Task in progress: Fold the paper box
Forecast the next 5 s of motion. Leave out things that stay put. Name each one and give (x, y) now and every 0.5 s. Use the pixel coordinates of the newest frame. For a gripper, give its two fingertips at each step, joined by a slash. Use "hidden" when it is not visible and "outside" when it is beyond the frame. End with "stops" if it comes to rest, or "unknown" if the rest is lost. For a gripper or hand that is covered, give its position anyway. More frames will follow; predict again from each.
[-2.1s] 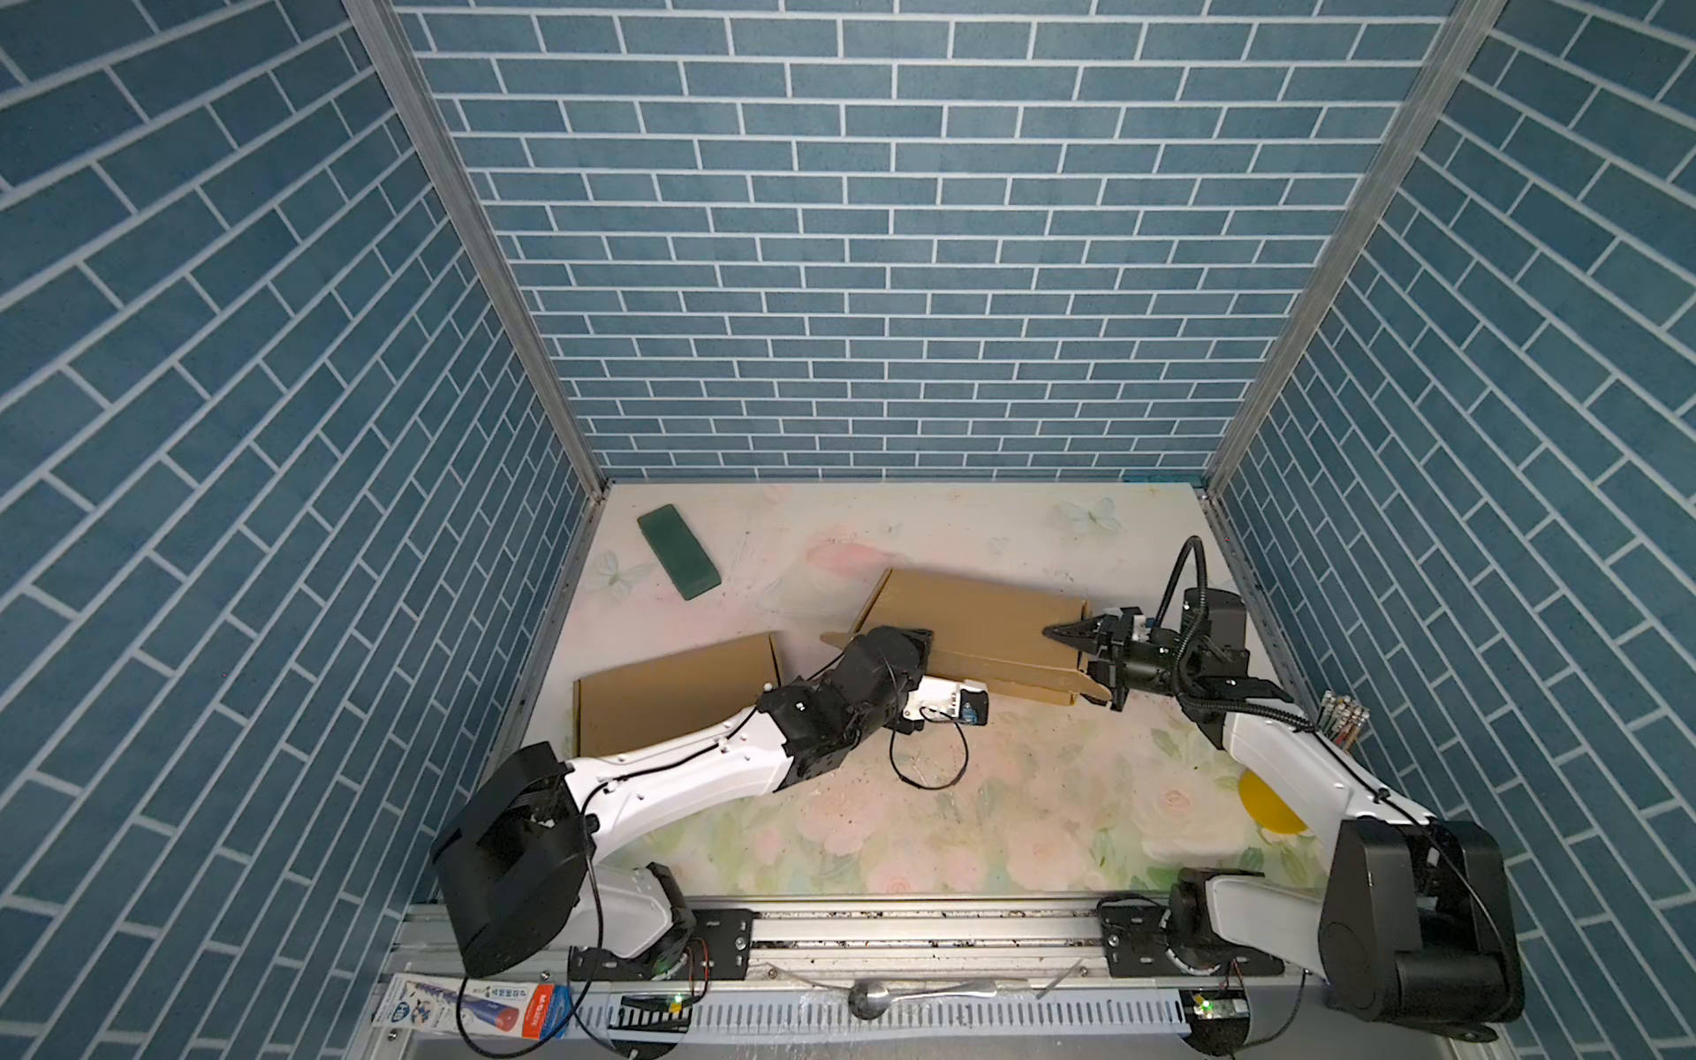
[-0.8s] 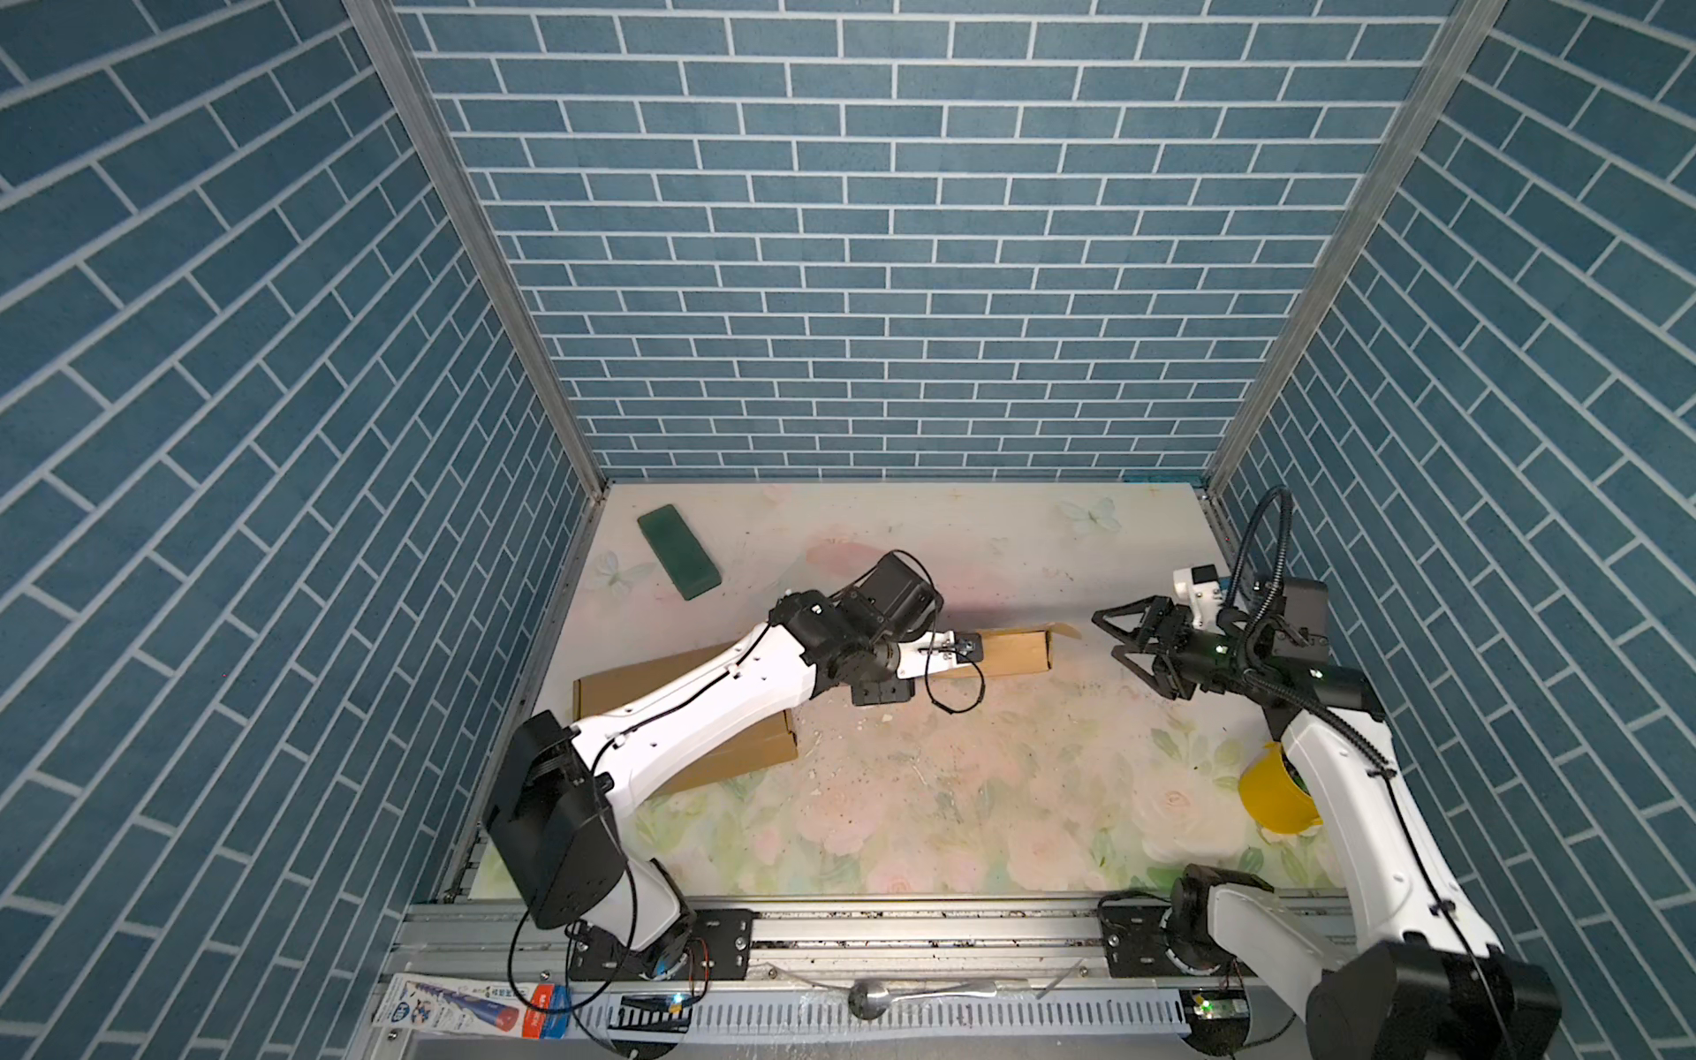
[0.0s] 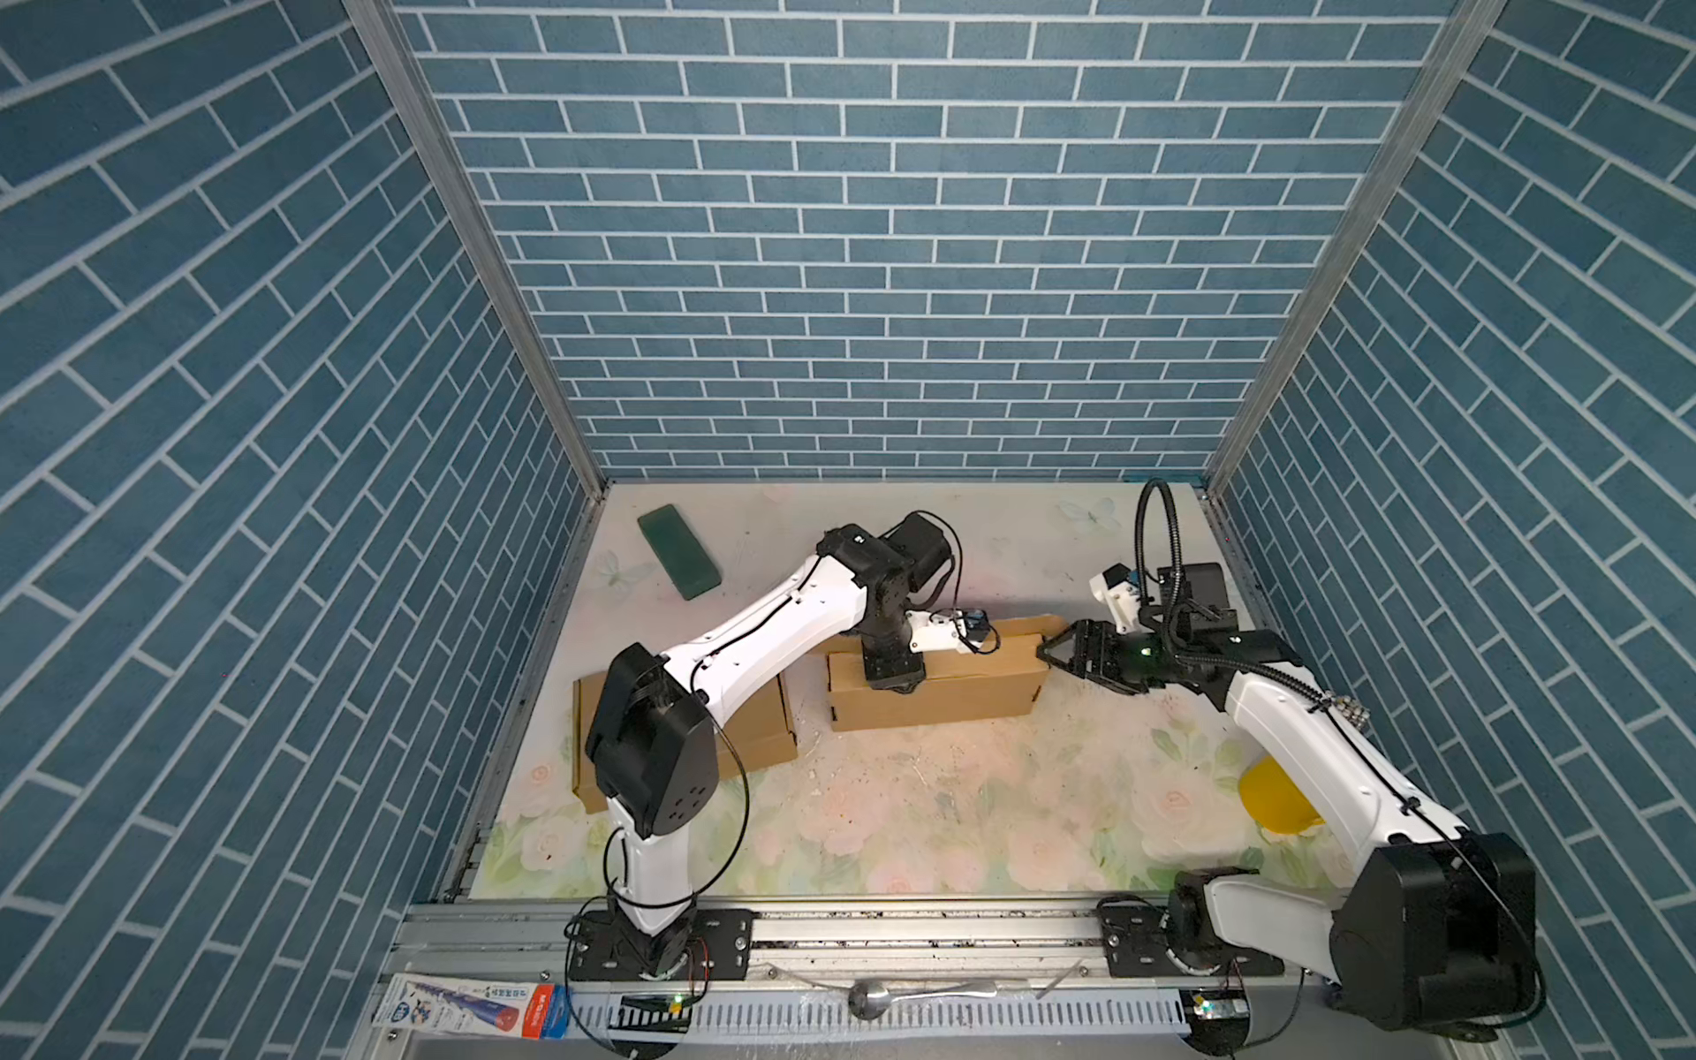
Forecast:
robot's left gripper: (903, 662)/(907, 692) (903, 656)/(907, 685) (903, 655)/(907, 684) (903, 656)/(907, 684) (903, 656)/(907, 684) (903, 654)/(907, 683) (903, 654)/(907, 682) (902, 650)/(907, 680) (901, 640)/(907, 677) (900, 611)/(910, 662) (804, 606)/(830, 640)
robot's right gripper: (1039, 652)/(1068, 665) (1033, 643)/(1059, 653) (1061, 609)/(1090, 601) (1047, 621)/(1054, 617) stops

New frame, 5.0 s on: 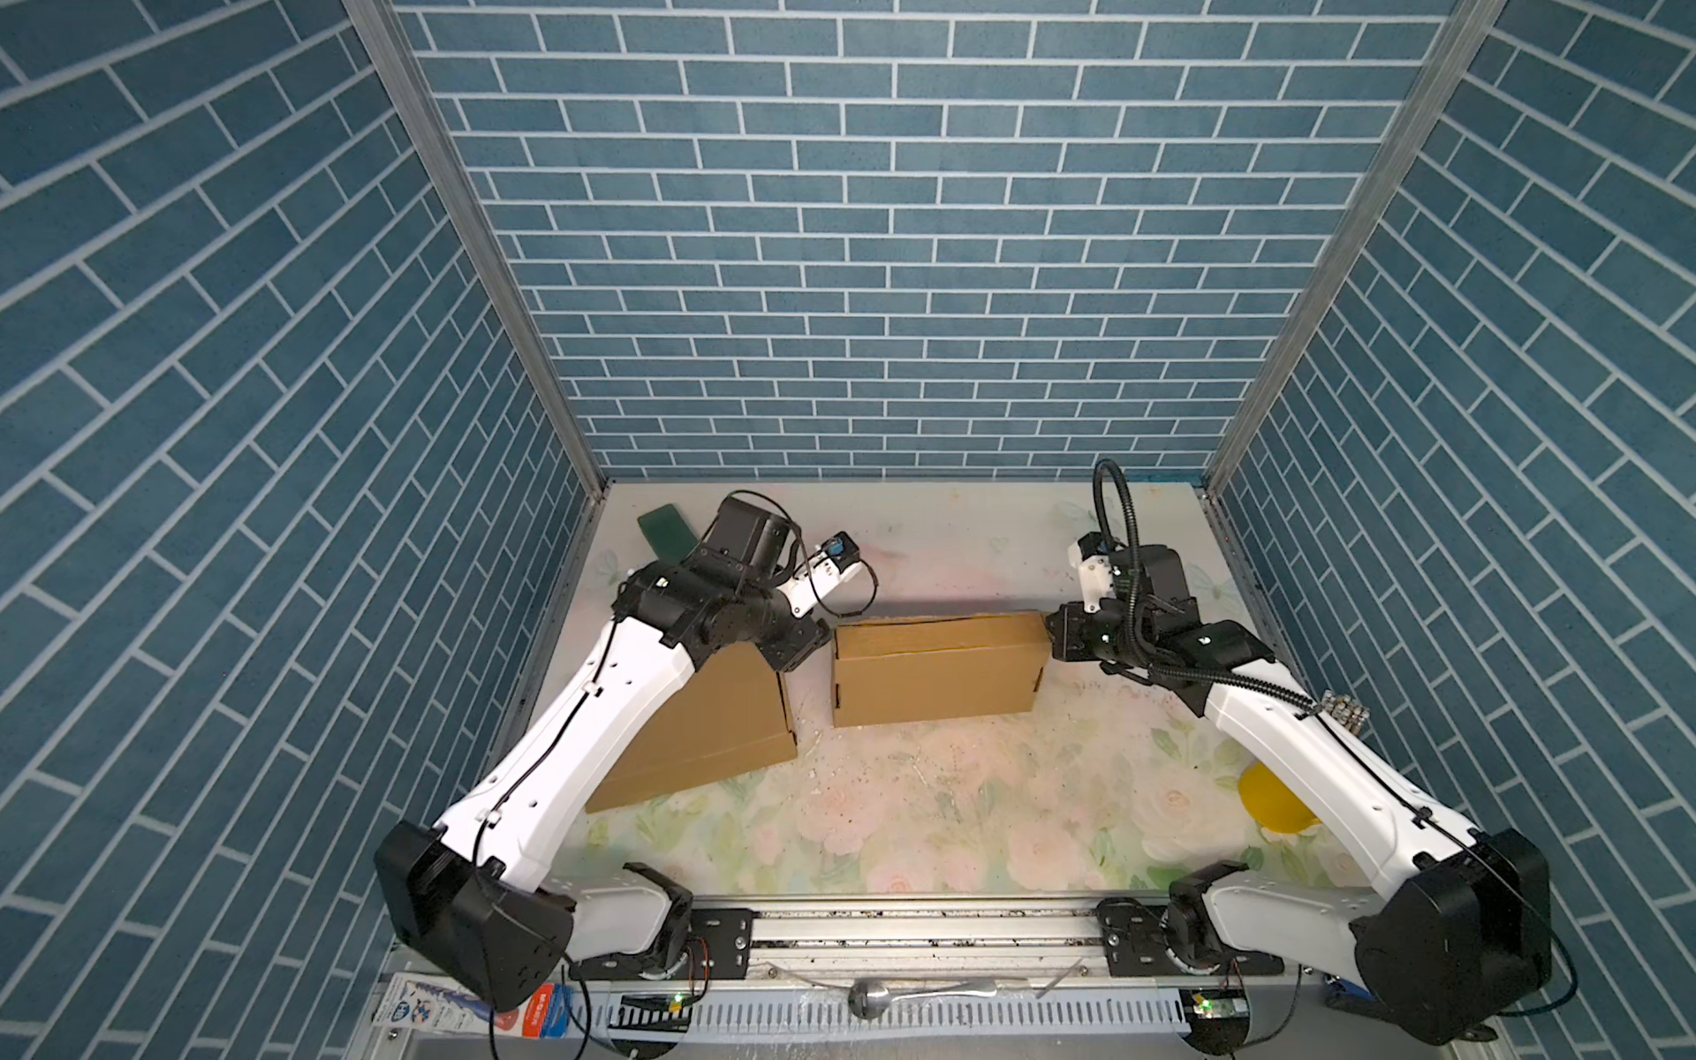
robot's left gripper: (804, 606)/(830, 640) (814, 616)/(827, 632) (824, 621)/(825, 622) (830, 621)/(831, 621) (822, 624)/(831, 628) (829, 621)/(830, 622) (833, 618)/(834, 618) (829, 627)/(830, 627) stops

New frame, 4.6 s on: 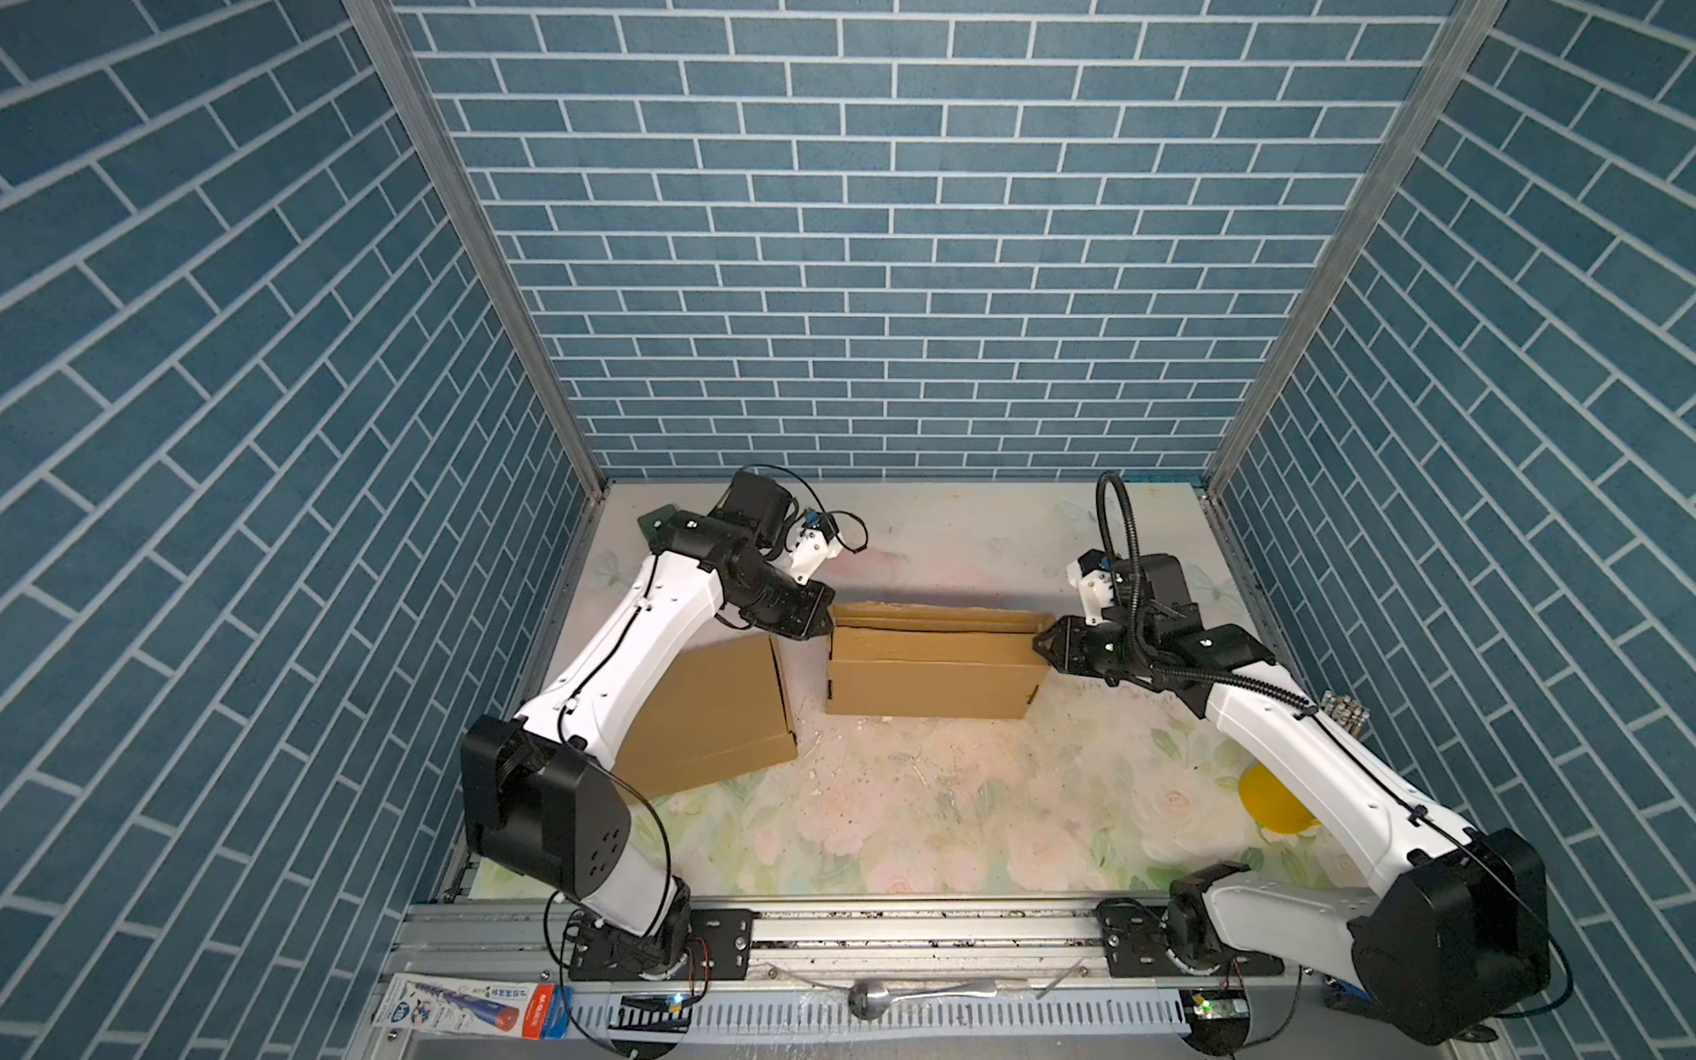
robot's right gripper: (1035, 645)/(1046, 646) (1039, 641)/(1048, 643) (1041, 639)/(1048, 640) (1042, 637)/(1048, 638) (1043, 639)/(1052, 641) (1059, 652)/(1079, 650) (1057, 650)/(1064, 649) (1052, 646)/(1067, 644) (1006, 663)/(1045, 599) (968, 670)/(979, 606) (960, 654)/(964, 629)

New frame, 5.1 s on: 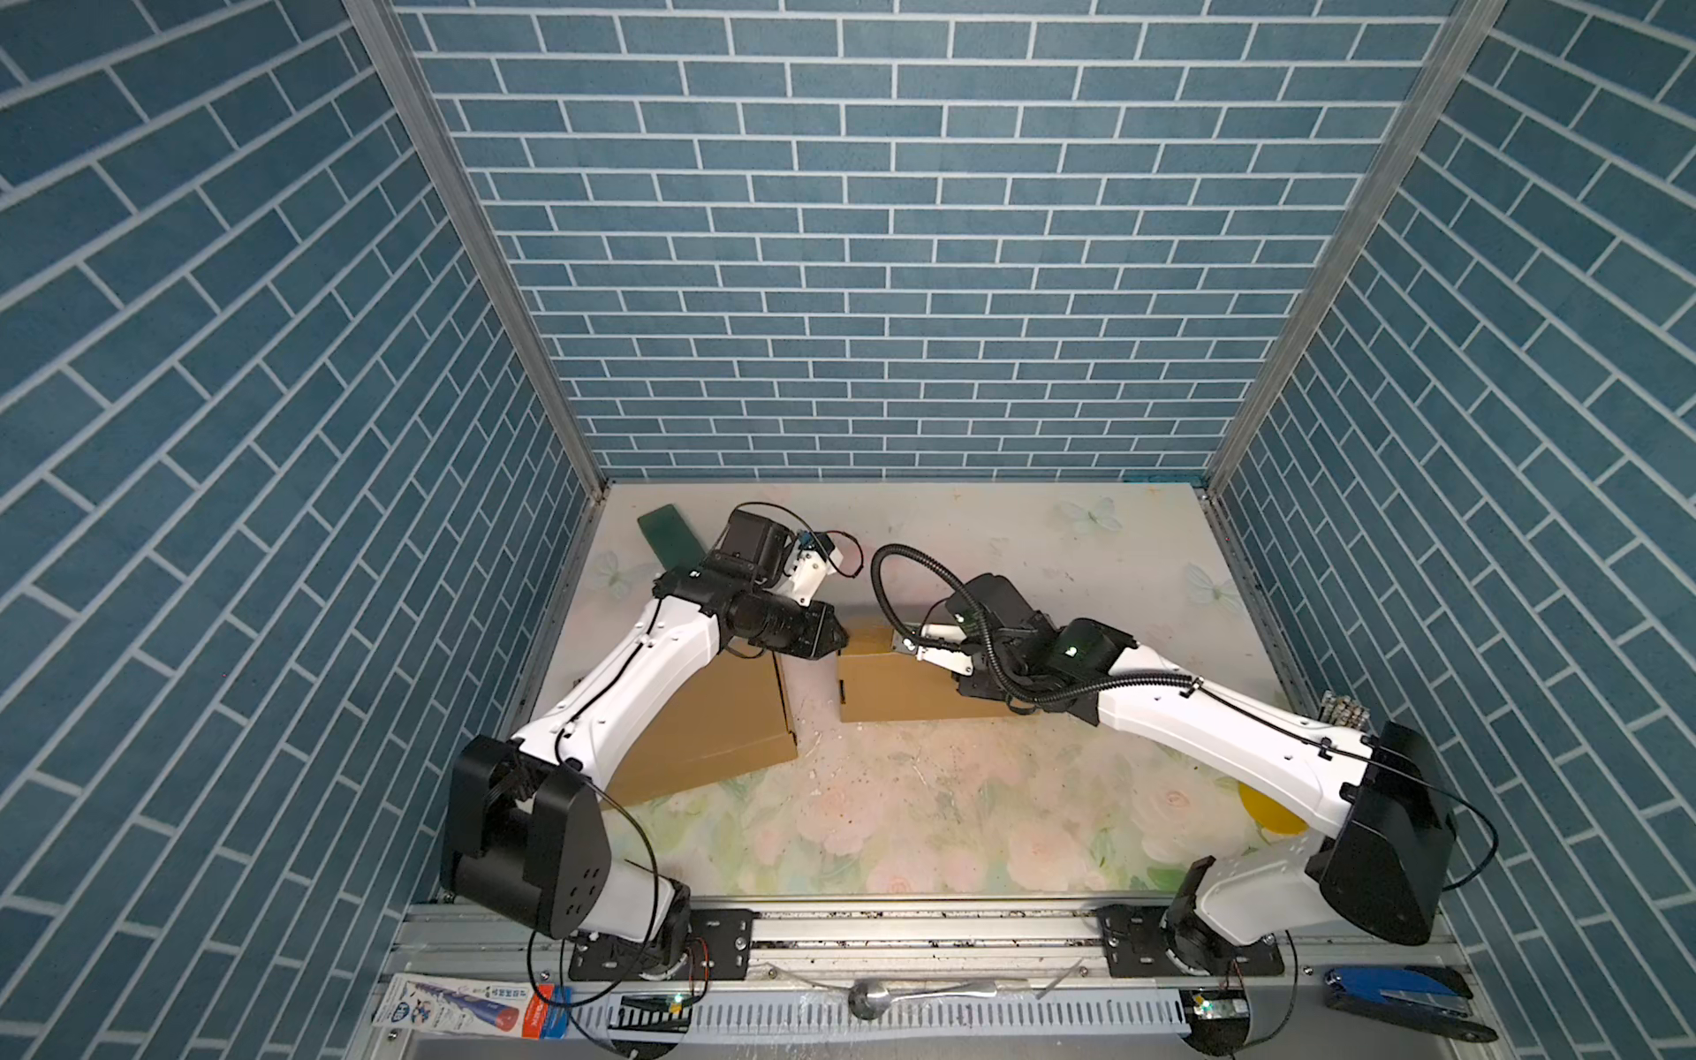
brown cardboard box: (943, 670) (943, 670) (945, 670) (946, 670) (946, 670) (946, 671) (944, 674) (948, 687) (952, 700) stops
robot's left gripper: (838, 640)/(847, 641) (823, 609)/(845, 607) (833, 648)/(854, 646) (836, 646)/(856, 645) (836, 645)/(856, 644) (836, 647)/(855, 647) (834, 669)/(857, 666) (846, 726)/(868, 727) (839, 713)/(869, 716) (652, 615)/(717, 612) (635, 657)/(698, 648)
robot's right gripper: (960, 655)/(964, 629) (958, 658)/(964, 634) (958, 669)/(965, 643) (1004, 627)/(1036, 602) (1050, 629)/(1076, 632) (1048, 640)/(1059, 642) (1043, 642)/(1056, 646) (1058, 712)/(1079, 718) (1044, 717)/(1072, 728) (1144, 608)/(1193, 618) (1145, 624)/(1191, 632)

